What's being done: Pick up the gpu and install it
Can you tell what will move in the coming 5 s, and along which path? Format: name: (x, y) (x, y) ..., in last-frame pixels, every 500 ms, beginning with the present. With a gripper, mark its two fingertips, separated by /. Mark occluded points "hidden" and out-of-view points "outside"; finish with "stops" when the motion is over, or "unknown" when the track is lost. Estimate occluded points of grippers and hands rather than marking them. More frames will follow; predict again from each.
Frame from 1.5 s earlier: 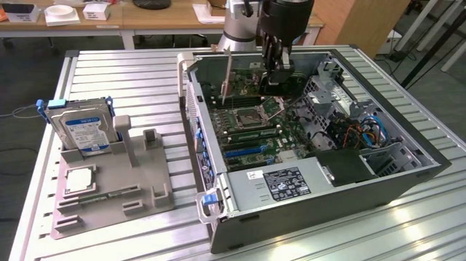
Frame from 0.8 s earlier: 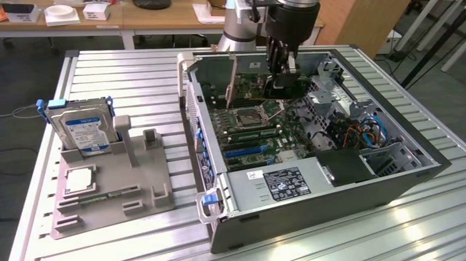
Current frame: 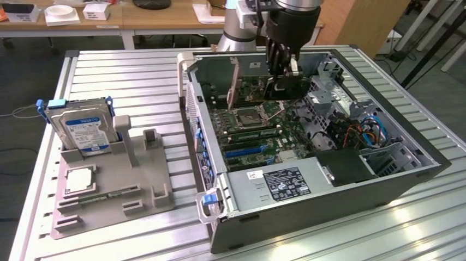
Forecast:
graphics card: (269, 88) (269, 90) (269, 92) (268, 93) (268, 95) (268, 96) (268, 97) (267, 99) (267, 100) (266, 102) (265, 105)
gripper: (271, 91)/(273, 98) (270, 92)/(273, 98) (270, 93)/(274, 100) (271, 96)/(274, 102) (271, 97)/(274, 104) (271, 97)/(274, 104) (271, 98)/(274, 105) (271, 100)/(274, 106) (270, 102)/(274, 108) (270, 105)/(274, 112) (268, 108)/(271, 114)

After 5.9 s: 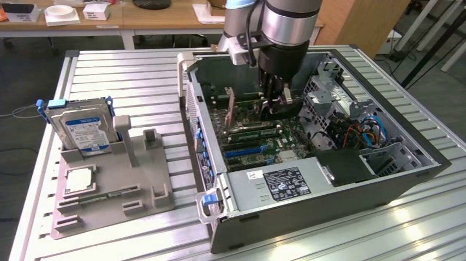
graphics card: (264, 110) (264, 112) (263, 113) (261, 115) (260, 117) (259, 118) (258, 120) (256, 122) (255, 123) stops
gripper: (266, 112)/(269, 119) (266, 114)/(269, 121) (266, 115)/(268, 122) (264, 117)/(267, 124) (263, 118)/(266, 125) (262, 120)/(265, 127) (260, 122)/(263, 129) (258, 124)/(261, 130) (257, 125)/(260, 131) stops

